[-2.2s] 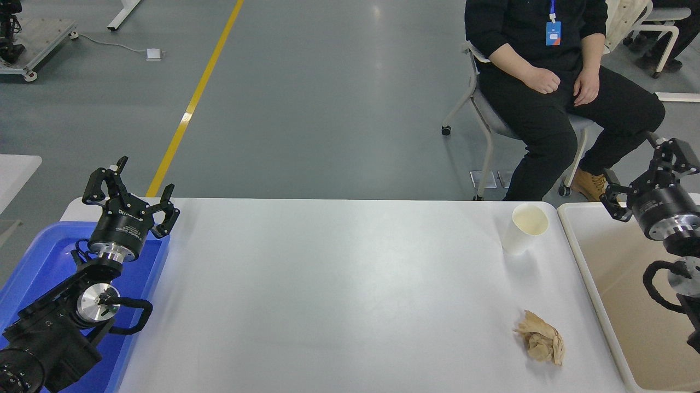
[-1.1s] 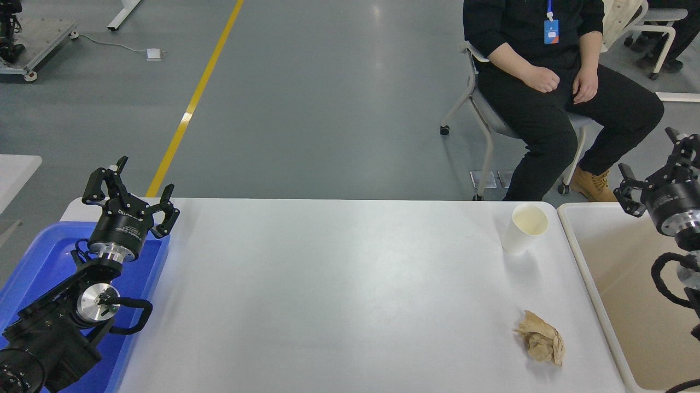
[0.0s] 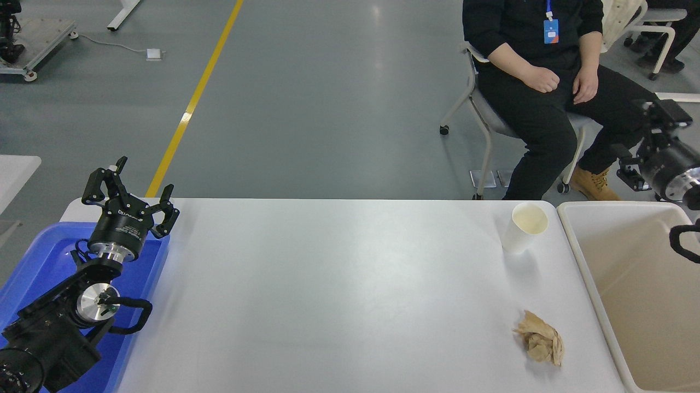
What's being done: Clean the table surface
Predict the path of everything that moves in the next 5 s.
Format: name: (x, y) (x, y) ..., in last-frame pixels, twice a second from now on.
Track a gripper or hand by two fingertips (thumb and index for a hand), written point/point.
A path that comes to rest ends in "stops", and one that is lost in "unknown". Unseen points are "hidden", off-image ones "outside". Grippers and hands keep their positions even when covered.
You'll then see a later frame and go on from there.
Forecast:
white paper cup: (525, 228) (525, 228) (525, 228) (525, 228) (524, 228) (523, 228) (522, 228) (521, 228) (523, 212) (563, 157) (665, 103)
left hand: (558, 77)/(552, 87) (545, 98)/(541, 112) (548, 96)/(547, 109) stops
right hand: (574, 93)/(574, 104) (643, 43)/(653, 51) (609, 84)/(620, 93) stops
robot's right gripper: (640, 96)/(618, 138) (572, 132)/(598, 156) (553, 182)/(593, 174) (525, 210)/(562, 197) (516, 223)/(548, 213) (522, 226)/(545, 220) (536, 230)/(536, 230) (535, 234)/(535, 234) (536, 213)/(536, 213) (579, 164)/(579, 164) (668, 112)/(668, 112)

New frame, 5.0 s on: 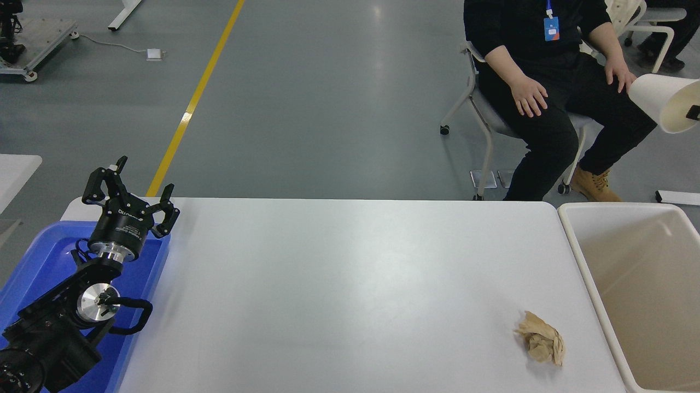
white paper cup: (667, 102) hidden hidden (678, 295) (647, 300) hidden hidden hidden hidden hidden hidden
robot's right gripper: (672, 111)/(672, 111) outside outside (691, 304)/(691, 304) (652, 313)/(652, 313) (633, 290)/(673, 312) (679, 228)/outside outside outside outside/(656, 99) (617, 149)/(579, 180)

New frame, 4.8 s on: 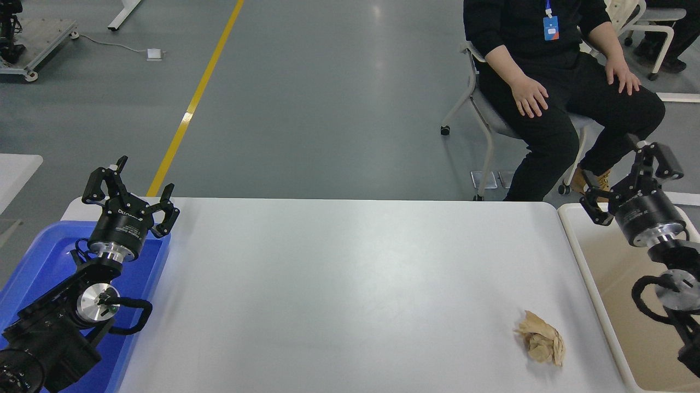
robot's right gripper: (639, 124)/(596, 157) (613, 152)/(575, 183) (642, 136)/(599, 167) (679, 131)/(640, 166) (656, 106)/(658, 146) (568, 147)/(604, 156) (546, 253)/(577, 228) (570, 327)/(593, 295) (559, 354)/(579, 321) (531, 366)/(552, 336) (535, 358)/(559, 331)

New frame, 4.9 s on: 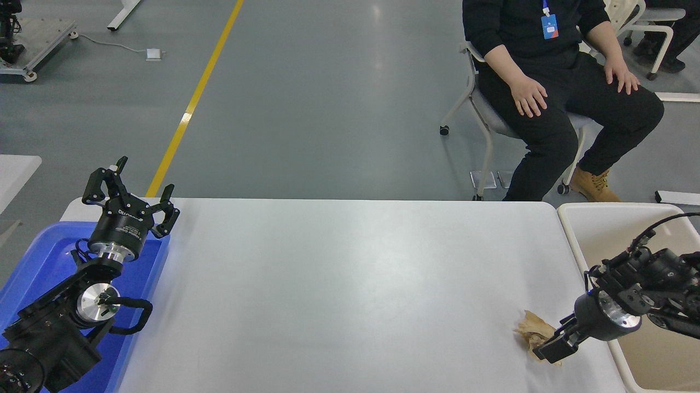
crumpled brown paper: (541, 337) (541, 337) (542, 336) (541, 315) (521, 238) (565, 111) hidden hidden (678, 278) (656, 297) (647, 294)
robot's right gripper: (534, 358)/(558, 331) (538, 362)/(562, 335) (538, 352)/(541, 350) (540, 343)/(540, 343) (506, 273)/(506, 273) (526, 113)/(526, 113) (677, 39)/(677, 39) outside outside (646, 296)/(646, 296) (645, 267)/(676, 304)

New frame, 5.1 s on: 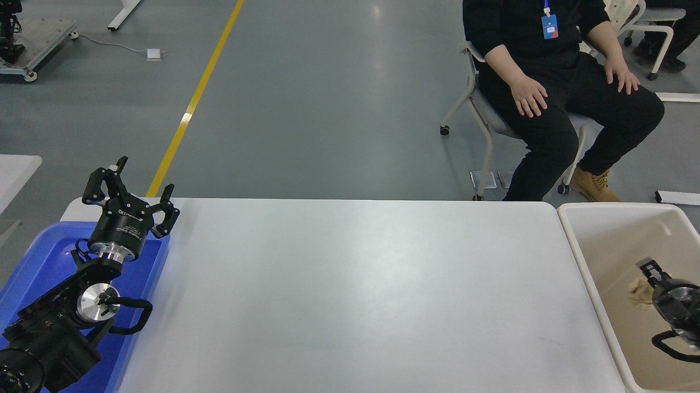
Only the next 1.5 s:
left hand: (546, 96)/(546, 108) (561, 100)/(558, 112) (582, 107)/(575, 119) (585, 108)/(577, 120)
right hand: (608, 84)/(619, 92) (595, 93)/(601, 104) (576, 108)/(575, 122) (577, 116)/(574, 130)
robot's right gripper: (646, 265)/(678, 302) (657, 214)/(673, 254) (654, 86)/(630, 132) (629, 88)/(590, 128)

